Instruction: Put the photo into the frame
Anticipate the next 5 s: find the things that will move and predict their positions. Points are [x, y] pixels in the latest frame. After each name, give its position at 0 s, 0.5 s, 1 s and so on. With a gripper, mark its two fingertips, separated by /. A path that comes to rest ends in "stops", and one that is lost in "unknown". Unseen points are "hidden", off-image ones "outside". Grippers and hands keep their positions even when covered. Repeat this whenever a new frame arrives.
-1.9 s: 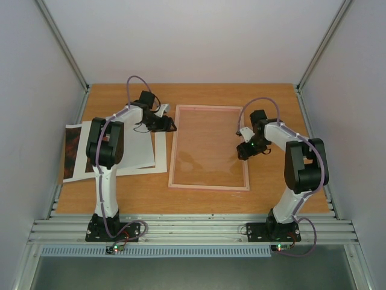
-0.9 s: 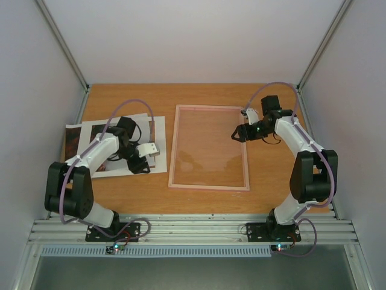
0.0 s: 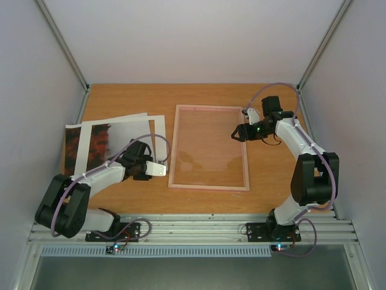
white mat border: [122, 146] [122, 144] [122, 143] [122, 143] [122, 143] [122, 143] [122, 143] [121, 140] [122, 138] [133, 140] [146, 138]
robot's left gripper: [153, 165]/[153, 174] [155, 170]/[155, 170] [154, 163]/[154, 163] [149, 149]/[152, 160] [121, 142]/[135, 149] [148, 160]/[152, 175] [162, 155]/[163, 168] [158, 159]/[158, 161] [156, 146]/[156, 146] [168, 145]/[168, 145] [179, 144]/[179, 144]
robot's right gripper: [232, 137]/[242, 135] [232, 137]/[242, 135] [232, 137]/[242, 135] [232, 137]/[242, 136] [231, 137]/[241, 136] [231, 138]/[241, 136] [232, 138]/[242, 137] [232, 138]/[242, 136] [232, 136]/[242, 135] [231, 136]/[241, 135] [227, 134]/[234, 126]

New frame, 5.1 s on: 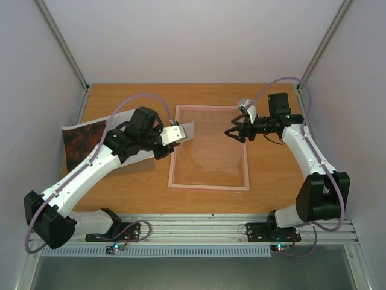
white mat border: [149, 138] [156, 139] [158, 137] [165, 134] [173, 134] [176, 133] [191, 131] [242, 120] [248, 117] [223, 135] [208, 142]
robot's left gripper: [179, 144]/[179, 144] [181, 146]/[181, 146] [182, 144]/[182, 144] [177, 122]/[182, 136] [171, 127]/[173, 137] [169, 136]/[169, 136] [187, 130]/[187, 130] [231, 106]/[231, 106] [221, 94]/[221, 94] [198, 113]/[198, 113] [183, 118]/[183, 118]
robot's right gripper: [225, 134]/[231, 122] [205, 147]/[204, 130] [196, 146]/[195, 134] [196, 136]/[196, 136] [202, 135]/[202, 135] [206, 133]/[206, 133] [253, 95]/[265, 86] [300, 82]/[317, 84] [320, 88]/[336, 96] [310, 99]/[326, 107] [301, 102]/[316, 109]

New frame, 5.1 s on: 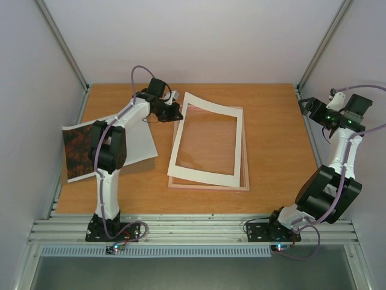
robot's left gripper: [183, 118]/[183, 118] [181, 123]/[181, 123] [183, 125]/[183, 125] [184, 127]/[184, 127] [178, 131]/[190, 129] [157, 120]/[174, 123] [137, 131]/[150, 146] [120, 138]/[134, 151] [127, 138]/[138, 150] [146, 132]/[158, 142] [124, 133]/[137, 146]
robot's right gripper: [300, 102]/[315, 109] [296, 102]/[312, 109] [291, 106]/[306, 112] [290, 106]/[305, 112] [288, 105]/[304, 112] [283, 105]/[299, 110] [270, 105]/[286, 108] [257, 110]/[273, 111] stops

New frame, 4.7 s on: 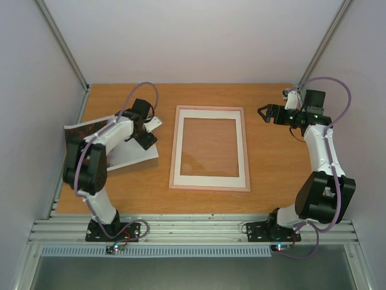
photo print of red foliage: [109, 143] [109, 143] [109, 143] [109, 143] [110, 141] [114, 137] [115, 135] [115, 135] [115, 135] [115, 134] [117, 131]
robot's left gripper: [140, 132]/[151, 145] [95, 147]/[109, 161] [70, 154]/[79, 172] [67, 161]/[70, 182] [84, 159]/[84, 176] [117, 147]/[121, 161] [96, 146]/[112, 154] [79, 163]/[95, 176] [80, 154]/[85, 173] [76, 155]/[78, 174] [79, 157]/[80, 166]

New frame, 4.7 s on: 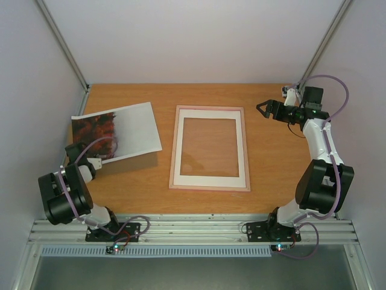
photo print of red foliage: [115, 134] [119, 128] [124, 123] [148, 128] [170, 141] [178, 137] [183, 125] [176, 97] [164, 122] [173, 130] [175, 133]
robot's left gripper: [75, 155]/[76, 170] [83, 159]/[83, 159] [79, 123]/[79, 123] [107, 96]/[107, 96] [141, 101]/[141, 101] [154, 88]/[154, 88] [148, 135]/[148, 135] [147, 132]/[147, 132] [150, 143]/[150, 143] [151, 150]/[151, 150] [153, 151]/[153, 151]
robot's right gripper: [257, 107]/[271, 109] [257, 107]/[271, 109] [256, 104]/[270, 106] [251, 105]/[263, 104] [247, 120]/[257, 116] [247, 124]/[258, 120] [246, 132]/[257, 127] [246, 129]/[256, 127] [238, 125]/[246, 129] [218, 134]/[226, 140] [207, 140]/[215, 146]

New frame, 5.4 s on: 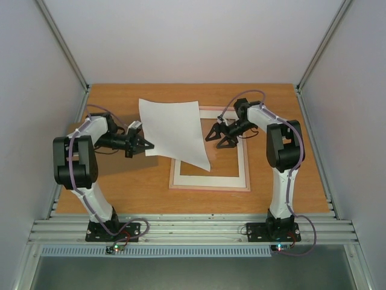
photo print of red foliage: [174, 132] [171, 127] [169, 127] [174, 133] [183, 139] [192, 142] [200, 143] [209, 144] [209, 145] stops
robot's left gripper: [154, 146]/[154, 146] [153, 135]/[153, 135] [152, 136]/[152, 136] [153, 148]/[153, 148] [149, 157]/[153, 148] [142, 144]/[151, 137] [139, 137]/[150, 131] stops
robot's right gripper: [206, 141]/[216, 147] [200, 139]/[209, 147] [197, 142]/[204, 154] [195, 134]/[197, 140] [205, 138]/[205, 138] [218, 146]/[218, 146] [229, 145]/[229, 145] [234, 150]/[234, 150] [233, 152]/[233, 152] [231, 154]/[231, 154] [231, 152]/[239, 155]

